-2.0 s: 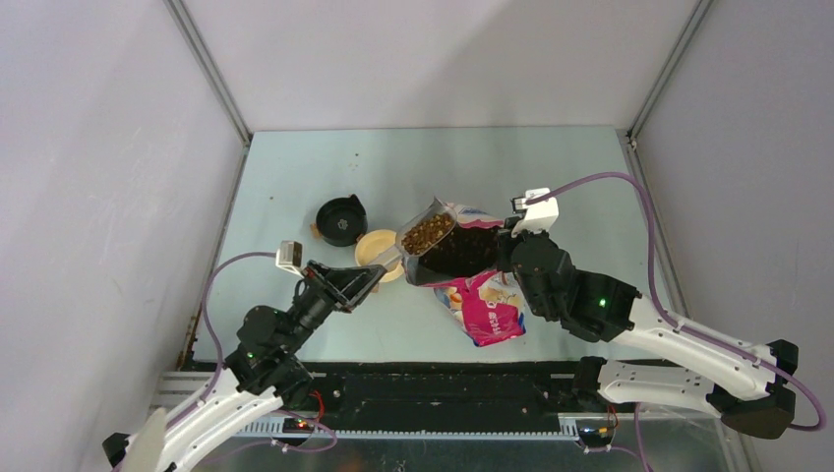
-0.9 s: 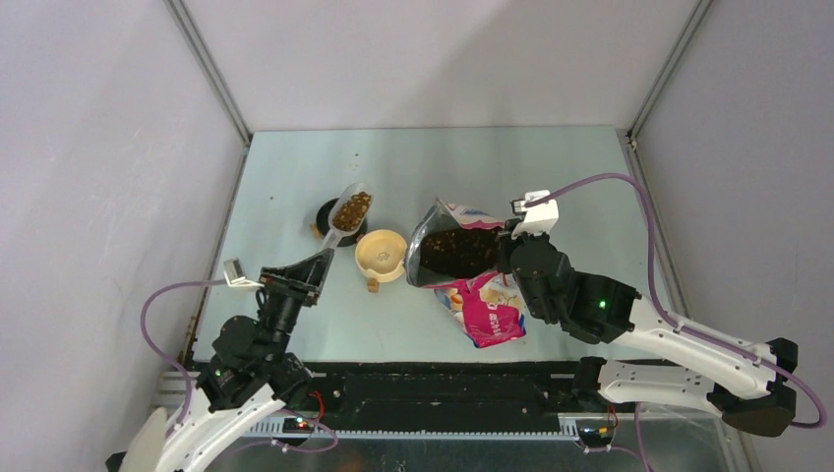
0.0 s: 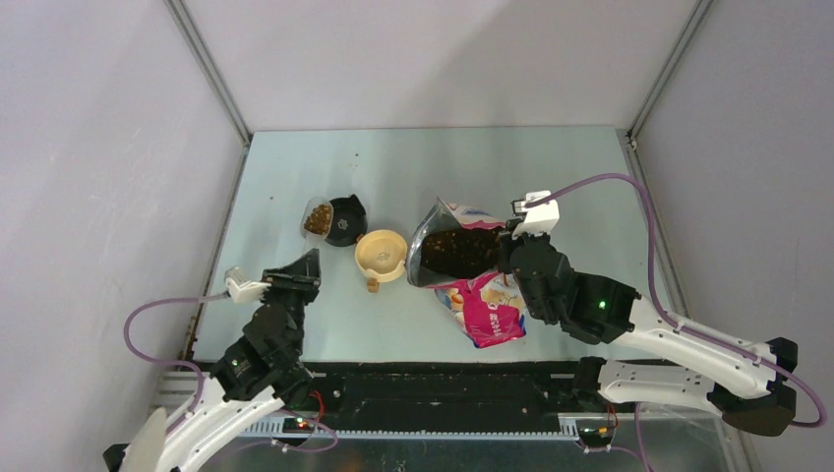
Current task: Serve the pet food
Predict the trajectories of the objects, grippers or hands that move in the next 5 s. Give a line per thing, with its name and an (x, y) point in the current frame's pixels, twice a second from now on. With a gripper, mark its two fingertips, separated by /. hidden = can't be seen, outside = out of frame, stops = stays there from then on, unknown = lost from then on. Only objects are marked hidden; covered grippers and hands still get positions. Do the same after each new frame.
clear plastic scoop: (317, 223) (317, 223) (320, 226) (323, 228) (325, 227) (327, 225) (328, 223) (328, 221) (326, 210) (375, 202) (418, 233)
robot's left gripper: (311, 254)/(314, 249) (312, 249)/(315, 244) (316, 247)/(319, 242) (319, 251)/(322, 246) (320, 242)/(324, 236) (322, 236)/(327, 231) (317, 236)/(323, 230) (318, 230)/(324, 225) (312, 225)/(318, 220) (351, 227)/(355, 225) (375, 253)/(375, 254)

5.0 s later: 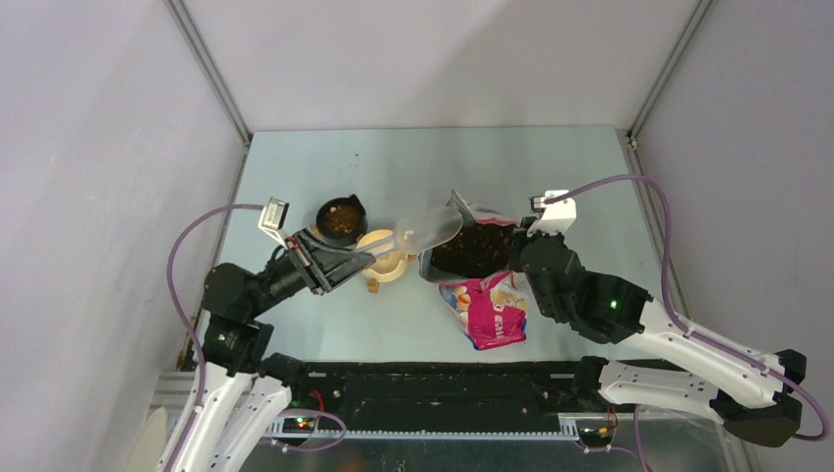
clear plastic scoop: (420, 233) (428, 242) (436, 250) (448, 250) (456, 250) (462, 250) (463, 250) (460, 250) (447, 250) (435, 252) (428, 251)
robot's left gripper: (375, 253)/(375, 254) (405, 267)/(409, 265) (399, 258)/(407, 255) (411, 248)/(421, 246) (431, 255)/(440, 255) (432, 264)/(441, 264) (431, 266)/(438, 265) (434, 264)/(441, 262) (416, 263)/(423, 262) (395, 271)/(400, 270) (393, 272)/(397, 270)
robot's right gripper: (516, 229)/(516, 229) (515, 229)/(515, 229) (510, 229)/(510, 229) (509, 229)/(509, 229) (507, 229)/(507, 229) (507, 229)/(507, 229) (498, 233)/(498, 233) (503, 230)/(503, 230) (509, 230)/(509, 230) stops

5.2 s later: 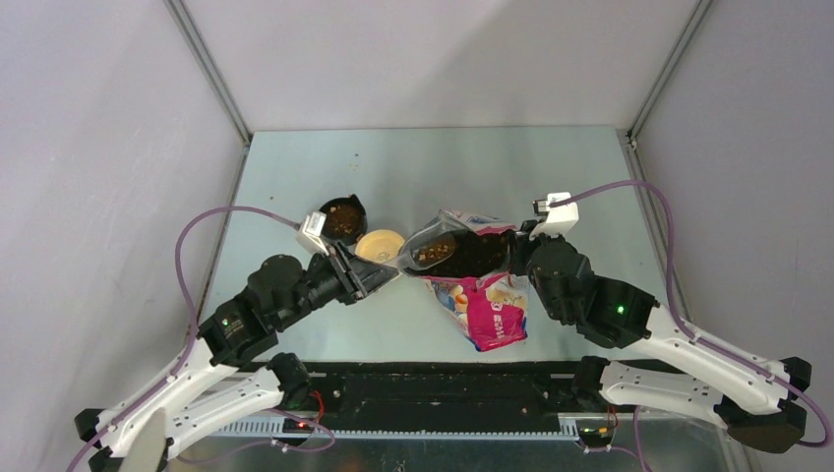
clear plastic scoop: (427, 250) (424, 253) (422, 254) (447, 250) (436, 250) (428, 251) (433, 249) (439, 248) (440, 245) (429, 235) (434, 237)
robot's left gripper: (392, 271)/(397, 269) (387, 274)/(392, 272) (385, 275)/(390, 273) (414, 266)/(419, 265) (402, 269)/(407, 268) (390, 275)/(394, 273) (384, 278)/(388, 276) (405, 269)/(409, 266) (413, 266)/(418, 264) (388, 257)/(392, 254) (401, 256)/(404, 253)
robot's right gripper: (511, 232)/(511, 232) (511, 232)/(511, 232) (510, 233)/(510, 233) (512, 232)/(512, 232) (515, 232)/(515, 232) (514, 232)/(514, 232) (513, 232)/(513, 232) (507, 224)/(507, 224) (500, 203)/(500, 203) stops

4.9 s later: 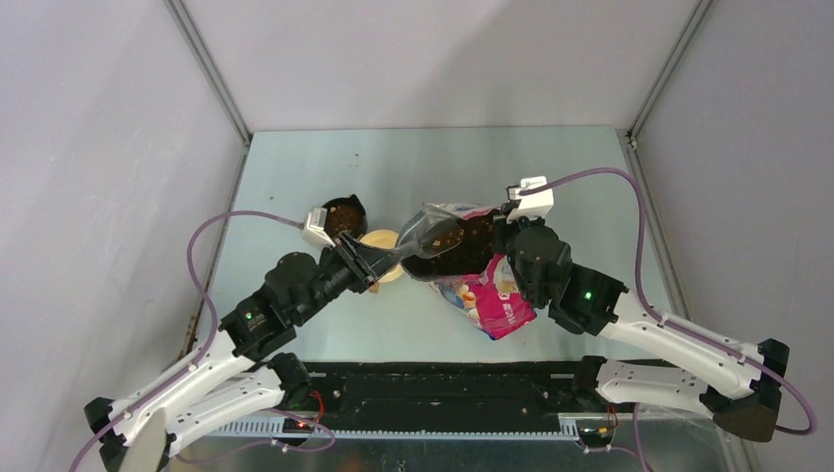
clear plastic scoop: (433, 236) (438, 239) (432, 239) (428, 239) (429, 237) (420, 226) (398, 215) (344, 204) (304, 200) (318, 211) (323, 222)
pink pet food bag: (472, 267) (474, 270) (474, 272) (474, 272) (475, 274) (476, 275) (477, 277) (478, 278) stops
robot's left gripper: (398, 255)/(402, 252) (404, 258)/(406, 254) (395, 262)/(396, 258) (389, 262)/(389, 258) (387, 262)/(387, 258) (382, 255)/(381, 252) (369, 246)/(367, 243) (326, 237)/(326, 233) (297, 231)/(298, 226) (310, 230)/(312, 224) (310, 237)/(313, 230)
robot's right gripper: (500, 208)/(500, 208) (502, 212)/(502, 212) (503, 213)/(503, 213) (505, 214)/(505, 214) (507, 215)/(507, 215) (509, 215)/(509, 215) (510, 217)/(510, 217) (513, 219)/(513, 219) stops

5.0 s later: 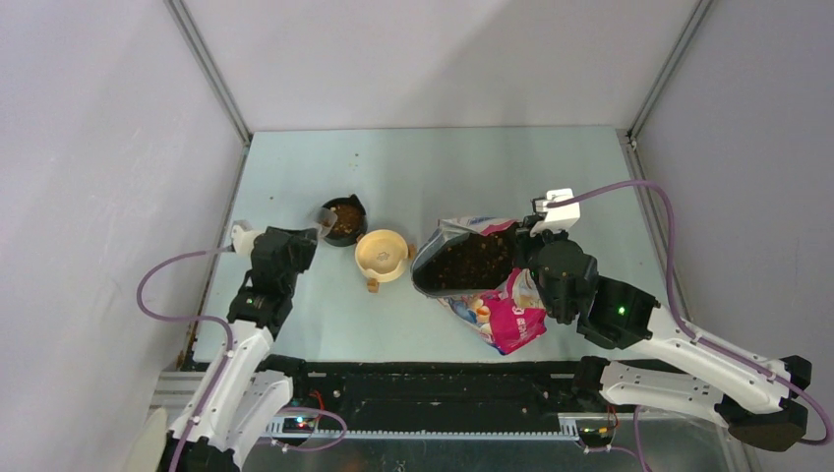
clear plastic scoop: (323, 222) (321, 222) (321, 224) (321, 222) (325, 218) (332, 214) (382, 209) (414, 214) (432, 227) (434, 237) (432, 240)
pink pet food bag: (482, 282) (482, 282) (482, 282) (482, 282) (482, 281) (482, 280) (483, 278) (485, 275) (484, 275) (471, 272) (464, 267)
robot's left gripper: (310, 237)/(313, 230) (309, 233)/(312, 226) (309, 238)/(313, 231) (310, 231)/(314, 225) (314, 224)/(319, 217) (320, 220)/(326, 214) (355, 213)/(360, 211) (369, 232)/(372, 232) (406, 248)/(412, 246) (400, 234)/(409, 231) (399, 239)/(409, 237)
robot's right gripper: (518, 220)/(518, 220) (519, 220)/(519, 220) (519, 220)/(519, 220) (520, 220)/(520, 220) (519, 219)/(519, 219) (520, 219)/(520, 219) (514, 223)/(514, 223) (510, 216)/(510, 216) (511, 212)/(511, 212) (491, 205)/(491, 205) (496, 202)/(496, 202)

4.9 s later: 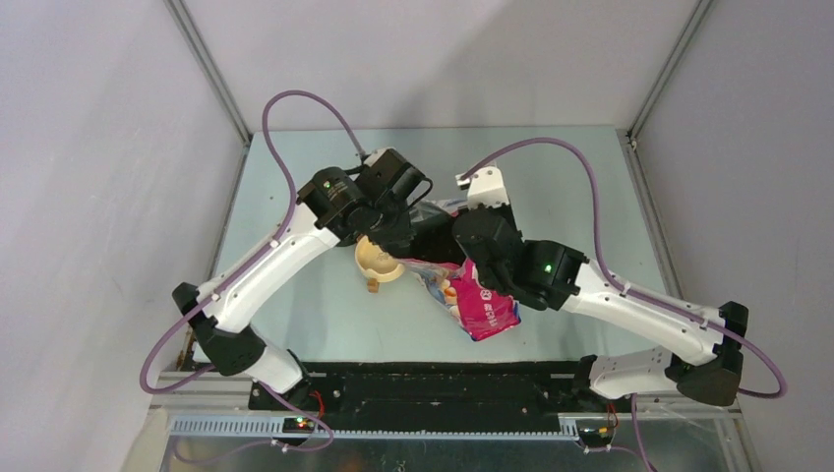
clear plastic scoop: (430, 240) (453, 240) (488, 235) (500, 237) (502, 241) (481, 238) (474, 235) (483, 234) (492, 235) (492, 235) (475, 234)
pink pet food bag: (463, 267) (473, 267) (497, 270) (507, 275) stops
robot's left gripper: (397, 236)/(406, 235) (431, 248)/(440, 247) (472, 245)/(480, 244) (486, 254)/(493, 253) (477, 251)/(482, 249) (437, 248)/(441, 246) (433, 247)/(436, 245) (440, 244)/(442, 242) (447, 245)/(446, 242) (447, 245)/(445, 242) (428, 247)/(427, 245)
robot's right gripper: (493, 203)/(493, 203) (514, 203)/(514, 203) (550, 219)/(550, 219) (560, 220)/(560, 220) (566, 221)/(566, 221) stops

